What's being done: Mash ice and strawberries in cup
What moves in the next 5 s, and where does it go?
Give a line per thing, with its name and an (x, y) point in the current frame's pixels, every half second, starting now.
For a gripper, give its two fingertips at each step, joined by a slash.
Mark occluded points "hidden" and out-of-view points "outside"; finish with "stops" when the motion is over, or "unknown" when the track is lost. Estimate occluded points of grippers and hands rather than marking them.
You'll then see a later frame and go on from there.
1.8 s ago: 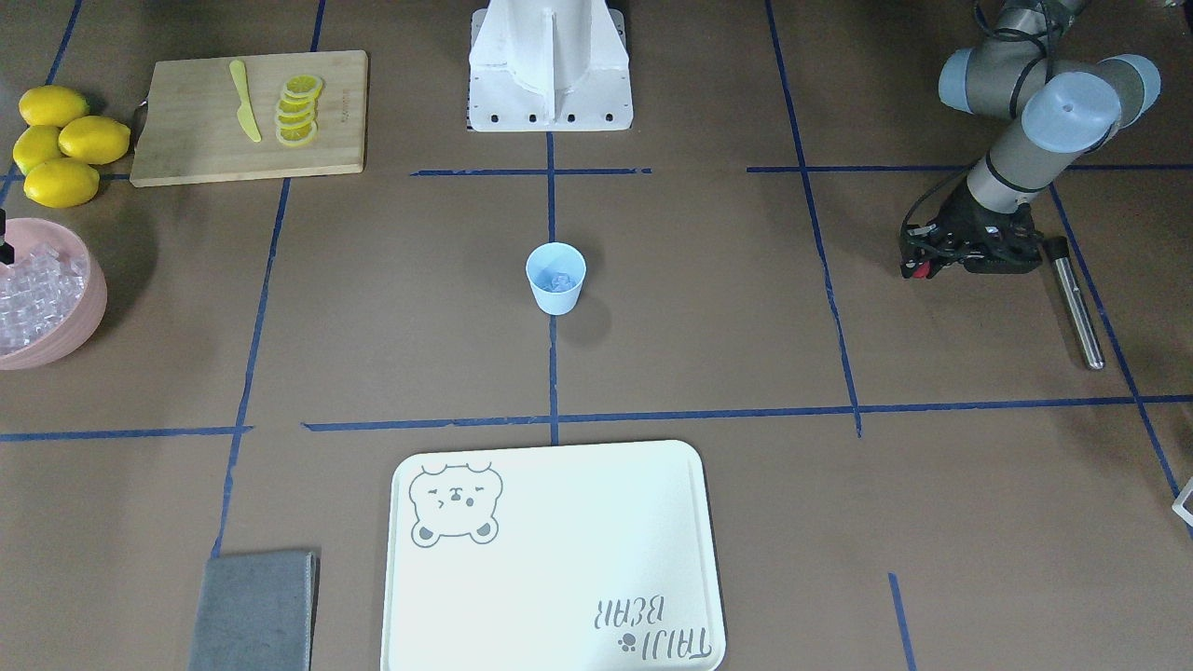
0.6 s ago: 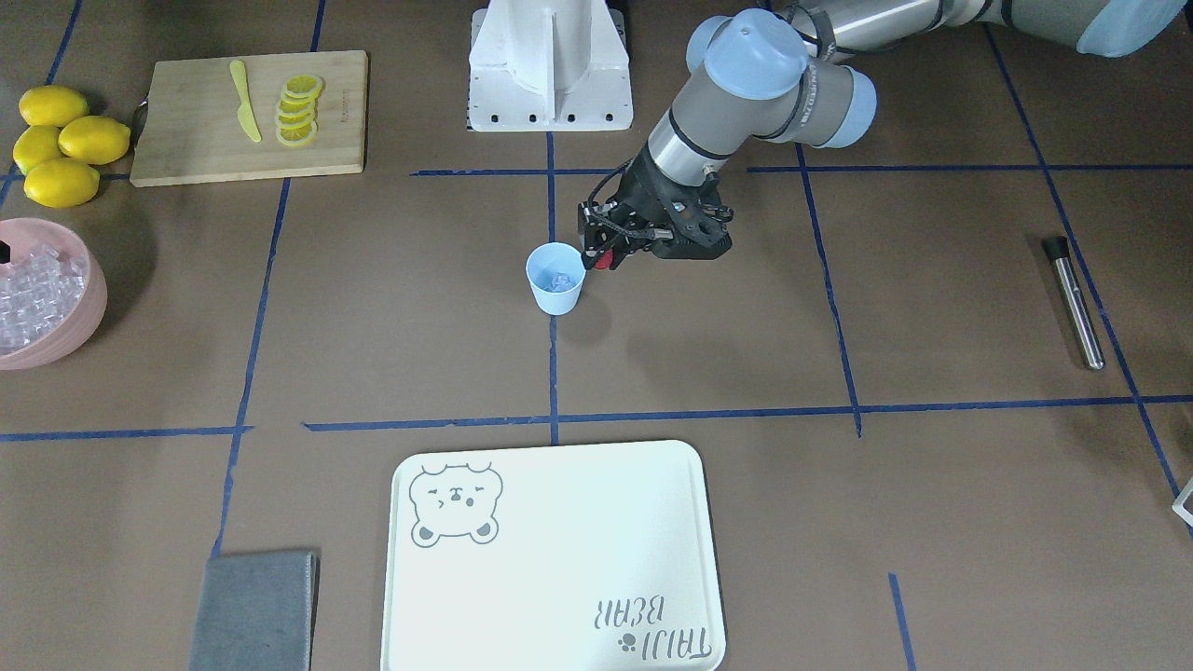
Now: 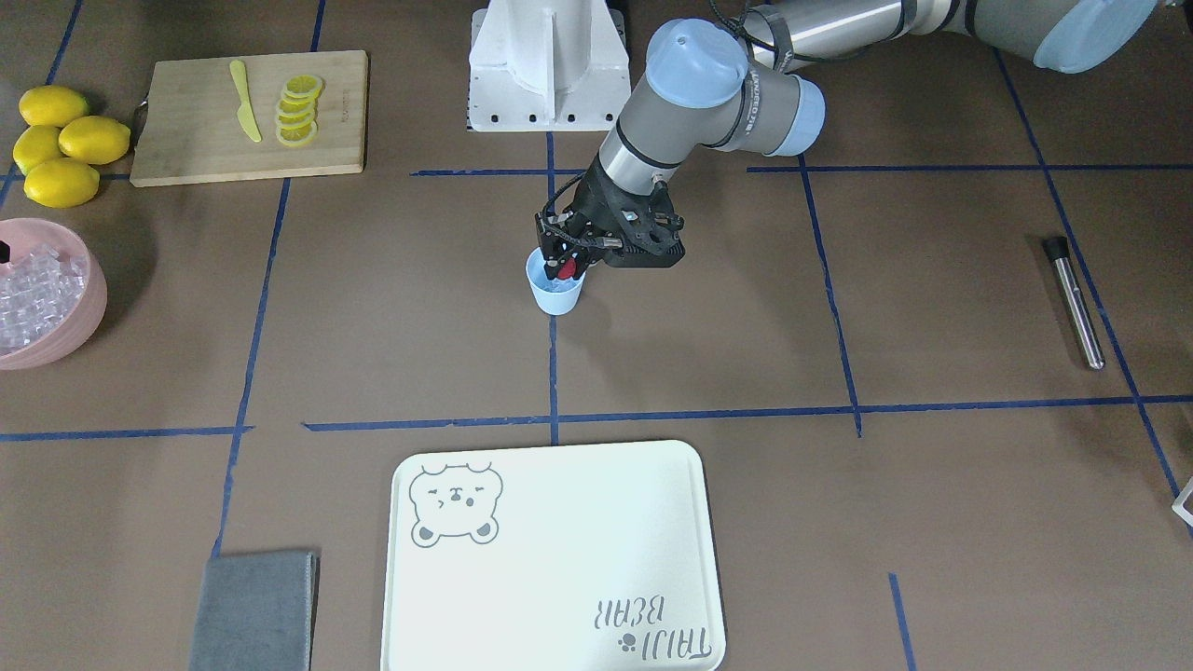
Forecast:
robot's left gripper: (567, 275)/(546, 275) (566, 275)/(543, 275) (588, 269)/(536, 268) (683, 275)/(632, 270) (893, 296)/(840, 287) (1050, 313)/(994, 310) (1114, 320)/(1054, 321) (1120, 323)/(1060, 326) (1110, 328)/(1053, 330) (1110, 334)/(1055, 336) (1098, 336)/(1061, 337)

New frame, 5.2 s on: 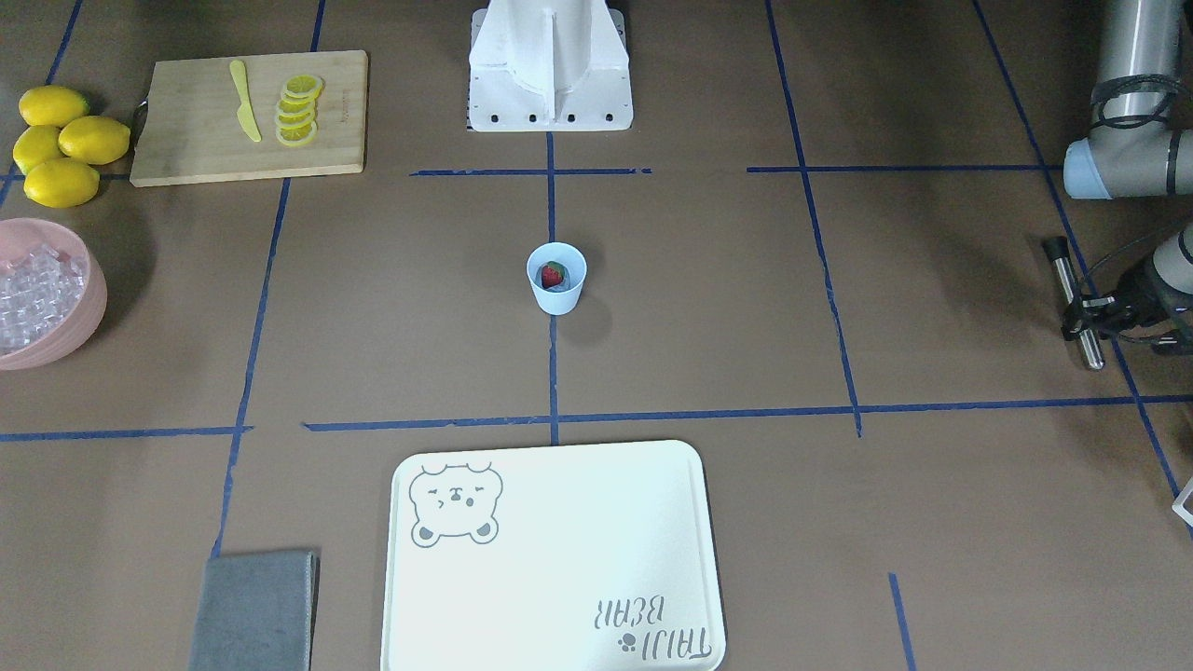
steel muddler with black tip: (1076, 302) (1024, 285) (918, 246) (778, 215) (640, 210) (565, 214) (549, 226) (545, 234) (541, 241) (533, 229) (524, 203)
robot's left gripper: (1088, 337)/(1063, 337) (1035, 326)/(1018, 325) (941, 289)/(923, 280) (723, 234)/(705, 216) (597, 221)/(579, 202) (548, 228)/(528, 211) (540, 231)/(520, 216) (535, 241)/(516, 226) (528, 248)/(510, 234) (528, 248)/(510, 233) (517, 229)/(498, 214)

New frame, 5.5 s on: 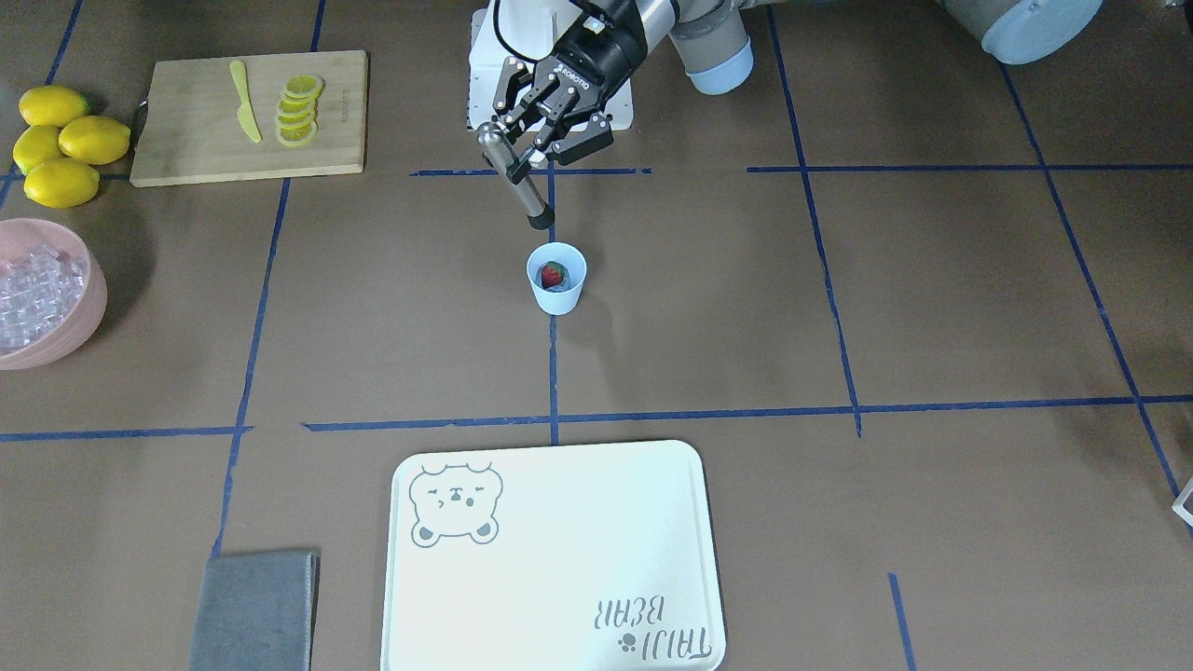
steel muddler with black tip: (516, 179) (625, 230) (734, 280) (847, 281) (961, 282) (1075, 283) (1079, 288) (1080, 290) (1081, 289) (1074, 295) (1072, 296)
robot's left gripper: (504, 182)/(484, 166) (569, 201)/(547, 189) (733, 305)/(710, 296) (941, 319)/(916, 314) (1074, 317)/(1051, 318) (1091, 316)/(1070, 319) (1092, 323)/(1072, 325) (1092, 323)/(1072, 325) (1092, 322)/(1071, 323) (1093, 322)/(1072, 324) (1115, 318)/(1056, 322)

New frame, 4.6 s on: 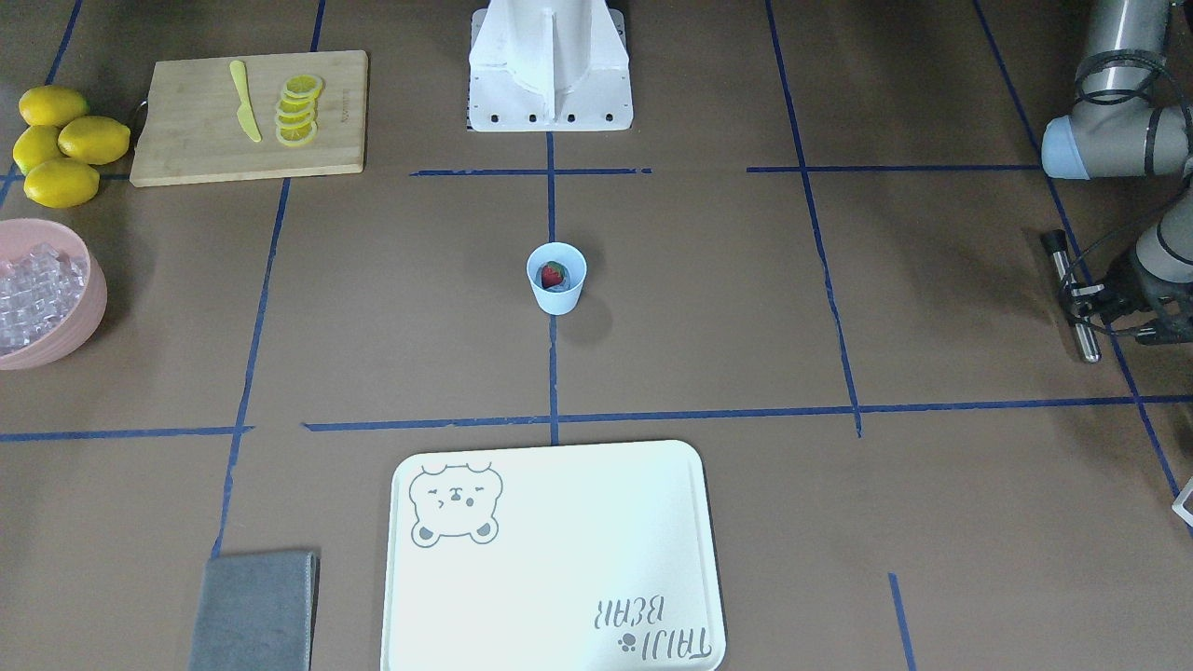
robot's left gripper: (1095, 322)/(1070, 324) (1113, 317)/(1052, 320) (1154, 307)/(1087, 304) outside outside outside outside outside outside stops

